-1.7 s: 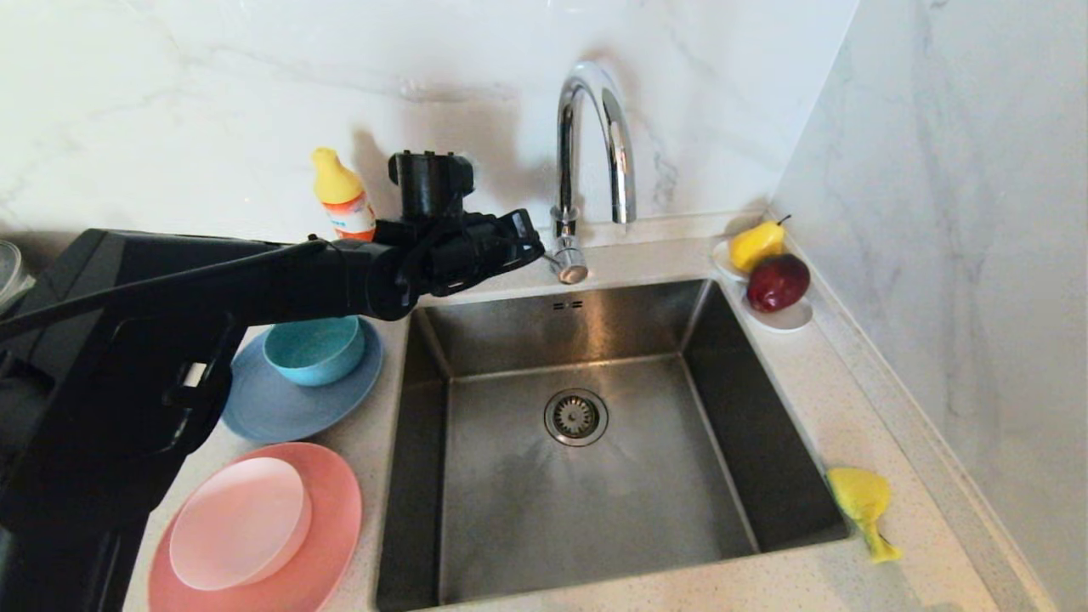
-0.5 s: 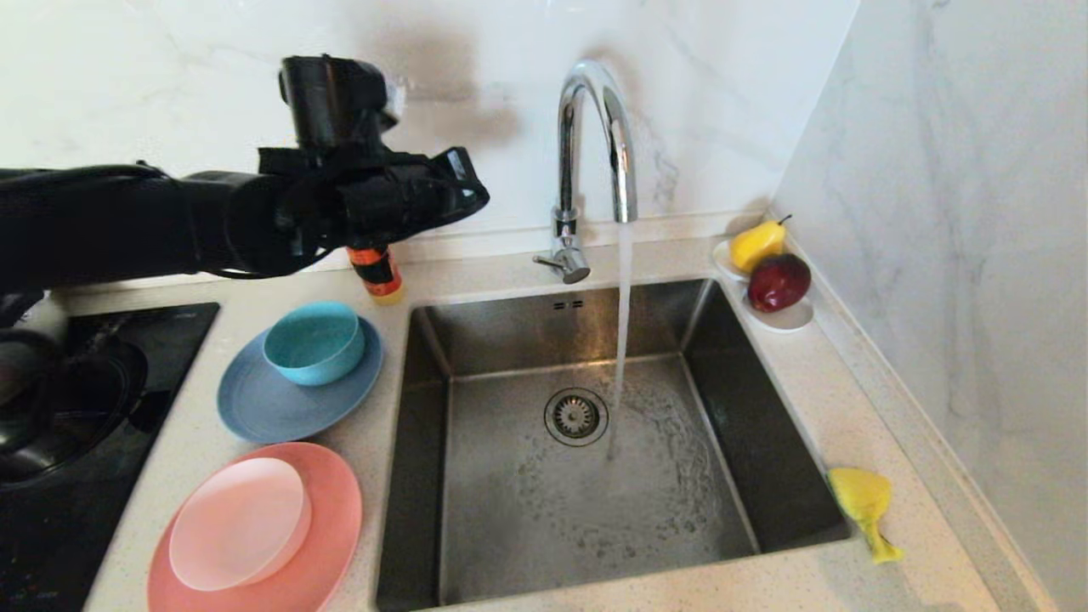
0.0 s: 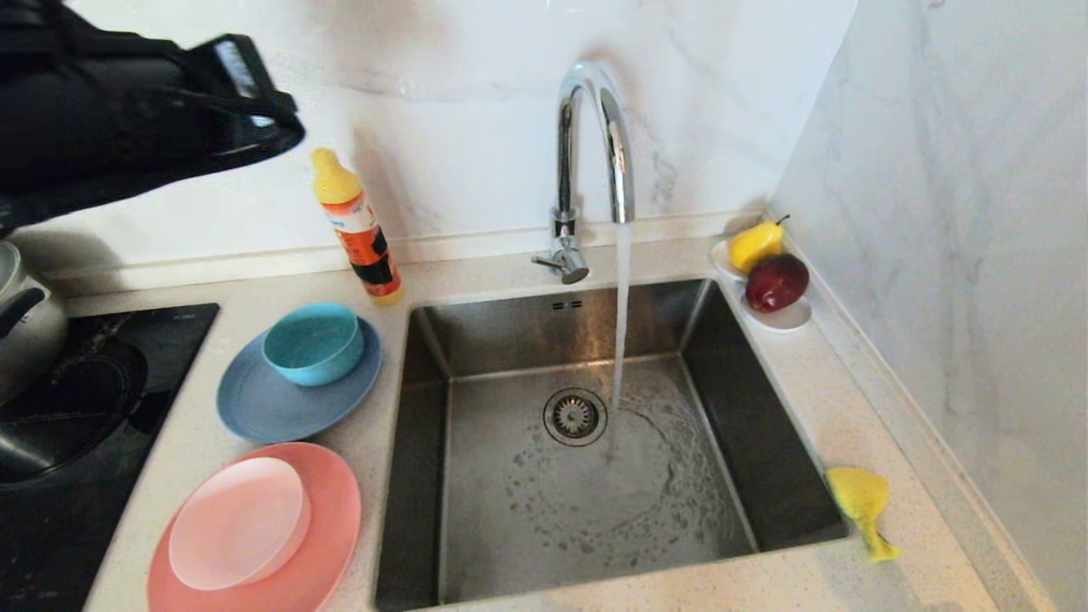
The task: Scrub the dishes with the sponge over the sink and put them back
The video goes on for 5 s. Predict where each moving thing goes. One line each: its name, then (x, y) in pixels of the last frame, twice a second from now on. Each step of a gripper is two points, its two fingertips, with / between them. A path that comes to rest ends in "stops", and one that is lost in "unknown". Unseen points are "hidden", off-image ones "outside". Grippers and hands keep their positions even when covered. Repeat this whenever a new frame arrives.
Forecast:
robot's left gripper: (284, 109)/(285, 109) outside outside outside stops
robot's right gripper: outside outside outside outside outside outside outside outside outside (976, 499)/(977, 499) (925, 549)/(945, 542)

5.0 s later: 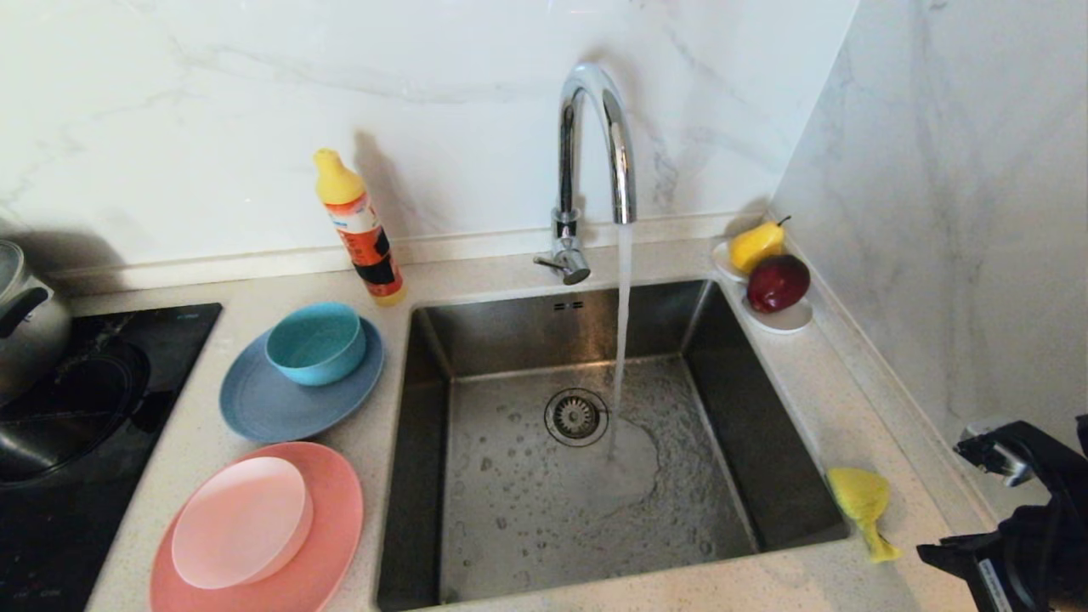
yellow and green sponge: (862, 508) (862, 508) (862, 508) (862, 508) (862, 508) (863, 508) (883, 511) (904, 515) (917, 522) (899, 535) (882, 547)
robot's right gripper: (925, 549)/(945, 542) (898, 578)/(960, 559) (879, 587)/(955, 565) (857, 566)/(937, 544) (844, 537)/(925, 518) (860, 532)/(913, 520) (885, 528)/(887, 527) (905, 523)/(907, 523) (925, 534)/(927, 533) (889, 549)/(890, 548) (872, 567)/(873, 567)

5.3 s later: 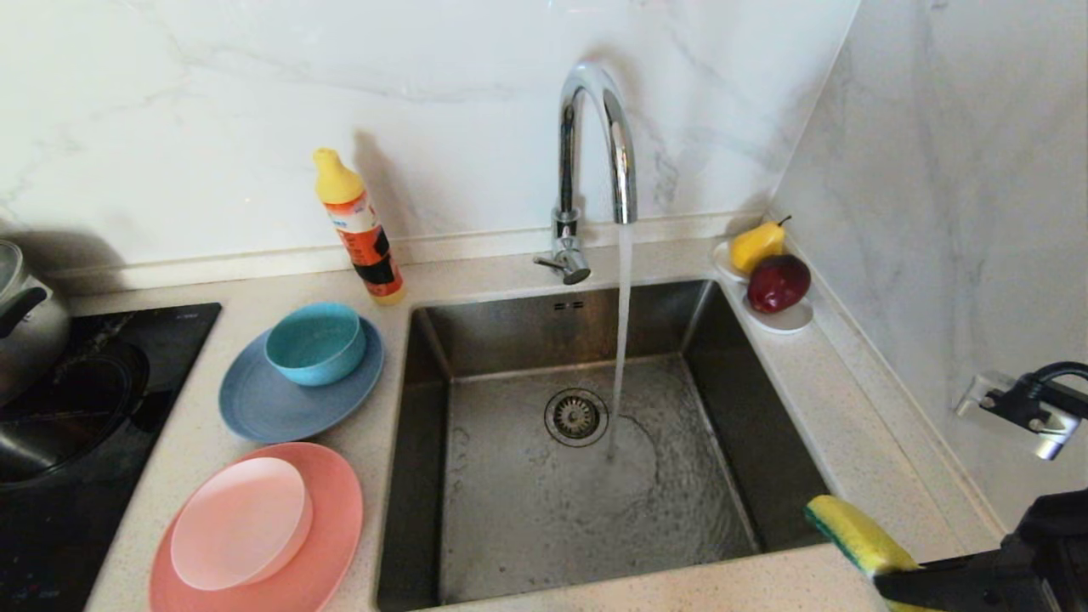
teal bowl: (315, 345) (315, 345) (315, 343) (318, 337) (320, 331) (330, 321) (330, 321) (330, 321) (327, 322) (313, 329) (271, 346)
blue plate: (301, 379) (301, 379) (302, 377) (303, 373) (305, 368) (313, 357) (313, 355) (313, 355) (309, 357) (293, 363) (249, 381)
robot's left gripper: outside outside (72, 354)/(74, 353) (185, 407)/(234, 384) (201, 408)/(270, 370) (222, 388)/(291, 344) (210, 366)/(284, 318) (246, 356)/(312, 308) (263, 373)/(327, 328) (220, 380)/(293, 339) (173, 408)/(252, 364)
robot's right gripper: (882, 579)/(884, 578) (883, 571)/(884, 571) (873, 559)/(874, 558) (883, 567)/(884, 566) (895, 572)/(896, 572) (902, 574)/(903, 573) (897, 576)/(898, 575) (896, 571)/(897, 571) (898, 565)/(899, 564) (893, 559)/(894, 558) (887, 551)/(888, 551)

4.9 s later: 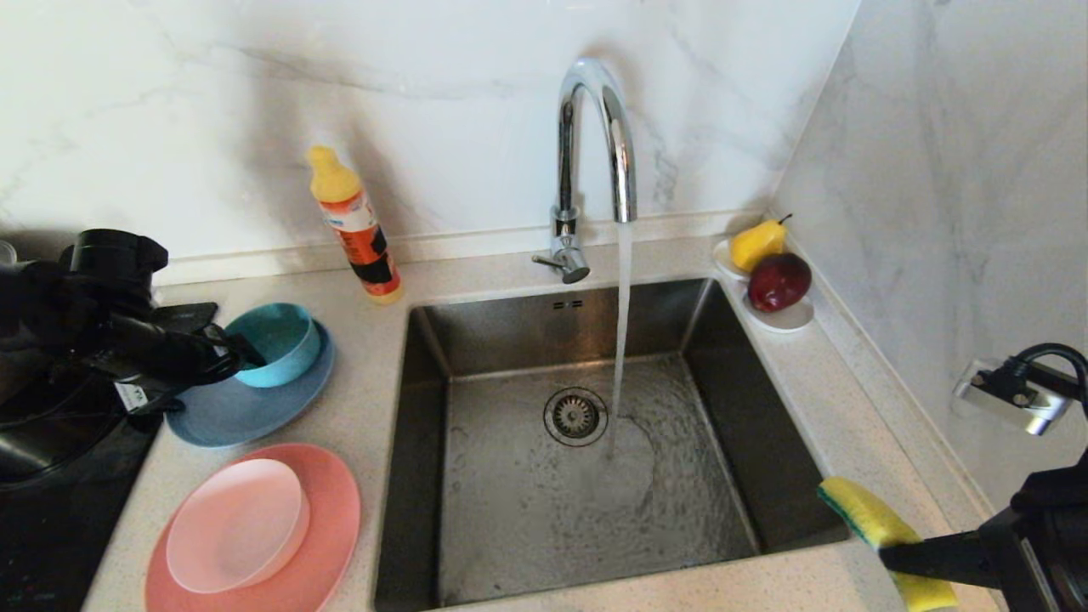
teal bowl: (272, 345) (263, 348) (262, 348) (253, 359) (235, 376) (196, 345) (122, 275) (257, 307) (467, 354) (574, 369) (605, 367)
yellow and green sponge: (887, 542) (882, 536) (882, 537) (881, 536) (877, 532) (873, 534) (886, 534) (904, 528) (915, 513) (931, 515) (937, 515)
robot's left gripper: (179, 406)/(257, 363) (163, 410)/(245, 365) (162, 418)/(246, 375) (186, 417)/(232, 394) (196, 405)/(199, 403) (157, 374)/(160, 373) (94, 315)/(97, 313) (236, 339)/(239, 338) (445, 359)/(448, 359) (534, 373)/(536, 372) (561, 375)/(564, 375)
robot's right gripper: (888, 553)/(889, 553) (883, 547)/(885, 546) (883, 547)/(885, 546) (883, 545)/(884, 545) (878, 543)/(879, 542) (874, 545)/(875, 544) (887, 545)/(889, 545) (906, 543)/(908, 543) (915, 526)/(916, 525) (931, 529)/(932, 528) (934, 528)/(935, 527)

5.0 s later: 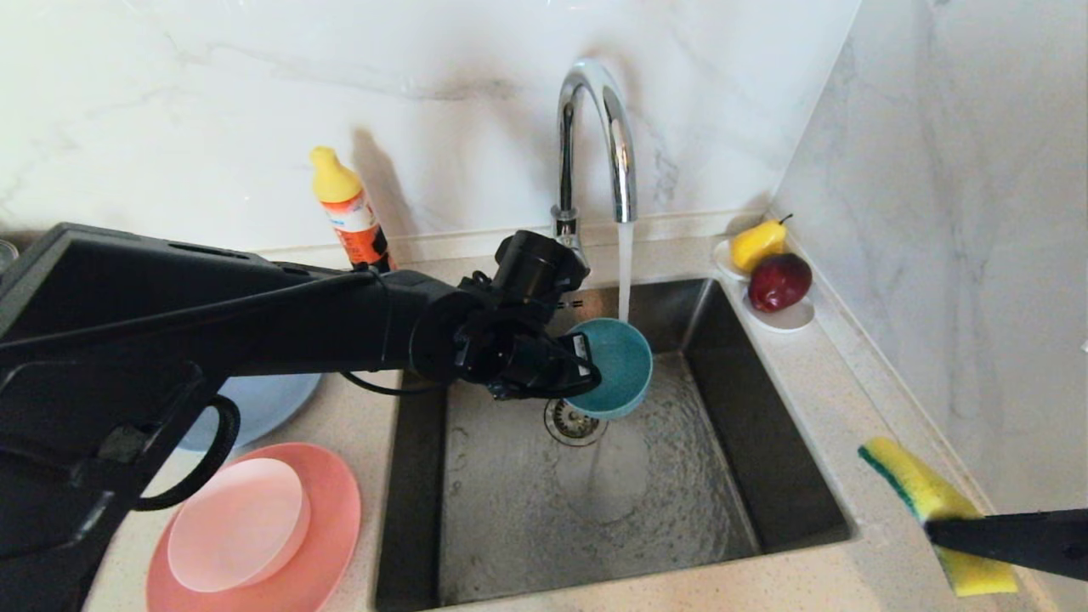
teal bowl: (605, 367) (607, 364) (609, 360) (542, 311) (493, 265) (448, 170) (415, 124) (408, 125) (460, 263) (480, 328) (500, 394)
yellow and green sponge: (937, 515) (937, 524) (937, 534) (927, 545) (903, 554) (886, 567) (879, 572) (875, 572) (840, 570) (761, 577) (681, 583)
robot's left gripper: (561, 375)/(564, 375) (570, 367)/(572, 367) (567, 370)/(569, 370) (496, 320)/(498, 320) (452, 273)/(454, 273) (414, 173)/(417, 172) (374, 123)/(377, 122) (370, 122)/(373, 121) (430, 299)/(432, 300) (424, 393)/(426, 393) (446, 383)/(449, 384)
robot's right gripper: (934, 528)/(935, 527) (934, 544)/(934, 543) (934, 545)/(935, 545) (926, 562)/(926, 561) (905, 576)/(905, 576) (892, 588)/(893, 587) (888, 595)/(889, 594) (885, 596)/(886, 595) (878, 584)/(878, 584) (802, 606)/(802, 605) (698, 610)/(699, 610)

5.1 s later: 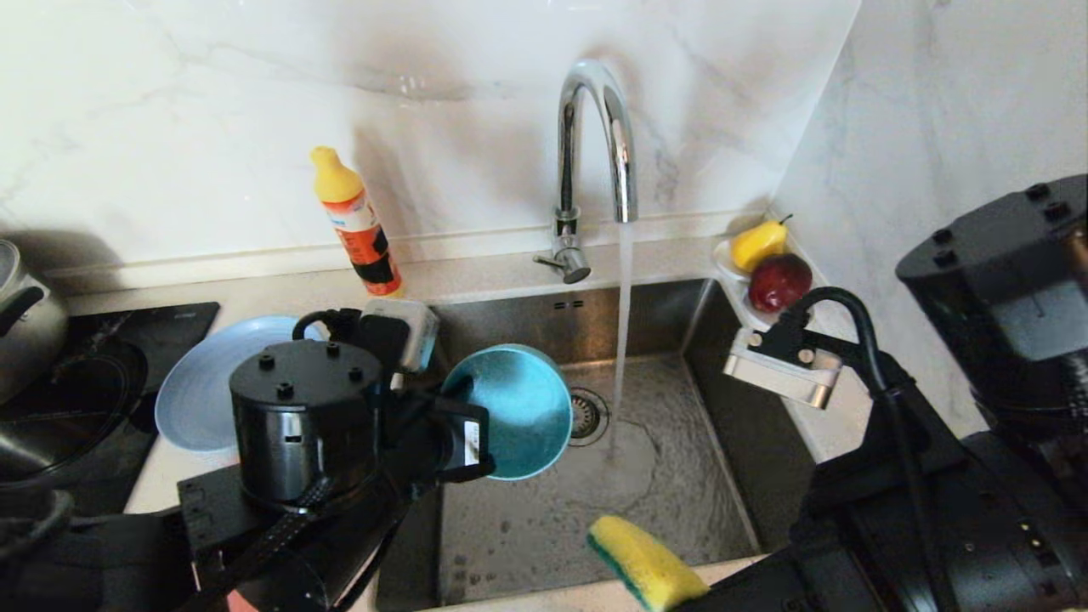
teal bowl: (505, 411) (537, 403) (548, 401) (553, 402) (554, 402) (555, 404) (556, 398) (557, 389) stops
yellow and green sponge: (660, 585) (593, 568) (574, 525) (575, 468) (575, 423) (581, 392) (596, 406) (592, 436) (575, 443) (590, 388) (607, 368)
robot's left gripper: (459, 383)/(462, 384) (490, 377)/(494, 377) (501, 372)/(504, 373) (503, 370)/(506, 370) (504, 370)/(507, 371) (506, 374)/(509, 375) (505, 366)/(509, 366) stops
robot's right gripper: outside (597, 598)/(598, 597) (570, 536)/(572, 536) (585, 457)/(586, 457) (585, 423)/(586, 423) (569, 393)/(571, 393) (617, 389)/(619, 390) (599, 463)/(601, 463) (559, 460)/(561, 460) (592, 382)/(594, 383) (637, 347)/(639, 348)

